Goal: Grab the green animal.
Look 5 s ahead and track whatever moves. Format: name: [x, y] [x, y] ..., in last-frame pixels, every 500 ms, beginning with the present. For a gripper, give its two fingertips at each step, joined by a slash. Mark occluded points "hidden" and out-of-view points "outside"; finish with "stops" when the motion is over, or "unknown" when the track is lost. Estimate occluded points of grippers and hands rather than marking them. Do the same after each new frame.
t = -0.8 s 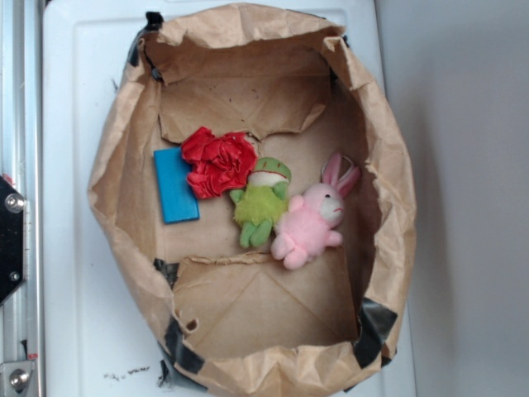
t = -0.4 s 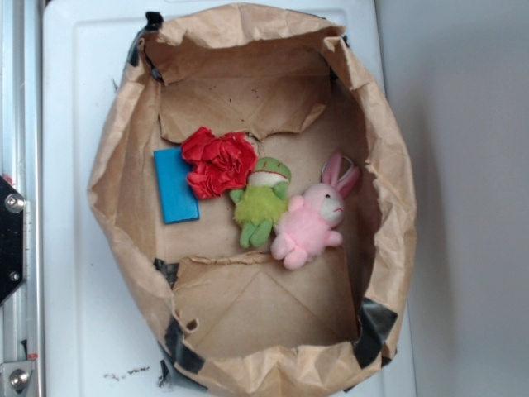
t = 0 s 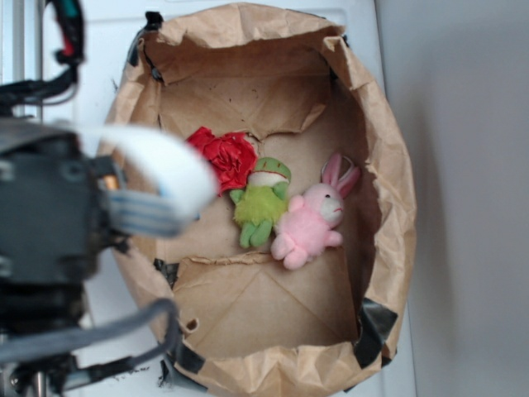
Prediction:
black robot gripper: [29, 145]/[45, 318] [150, 133]/[201, 283] [157, 139]/[236, 253] [164, 144]/[270, 223] [154, 149]/[264, 221] [174, 148]/[278, 217] [217, 134]/[312, 200] [252, 110]/[343, 173] [273, 93]/[364, 155] [283, 89]/[374, 151] [310, 79]/[397, 136]

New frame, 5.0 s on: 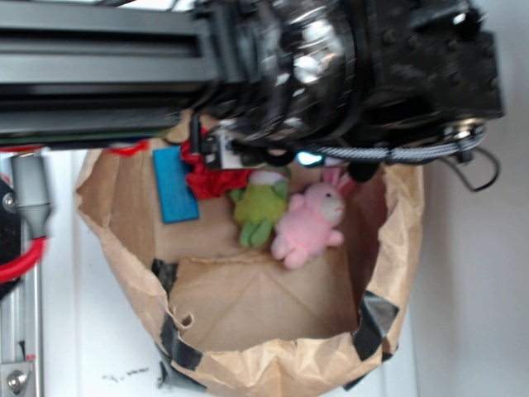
green plush frog: [261, 201] [261, 201] [261, 201] [259, 201] [259, 201] [259, 201] [262, 200] hidden hidden hidden [222, 237]
pink plush bunny: [313, 219] [313, 219] [313, 219] [313, 219] [313, 219] [313, 219] [313, 220] hidden hidden hidden [310, 299]
crumpled red paper: [218, 161] [218, 161] [218, 161] [218, 161] hidden hidden hidden [222, 159] [223, 158] [228, 163] [239, 173]
black robot gripper: [310, 79]/[397, 136] [305, 86]/[389, 144] [283, 96]/[366, 150] [237, 109]/[319, 152] [221, 134]/[306, 165] [218, 159]/[304, 179] [234, 169]/[316, 187] [245, 191]/[316, 209] [253, 202]/[306, 218] [244, 212]/[281, 231] [222, 215]/[251, 241]

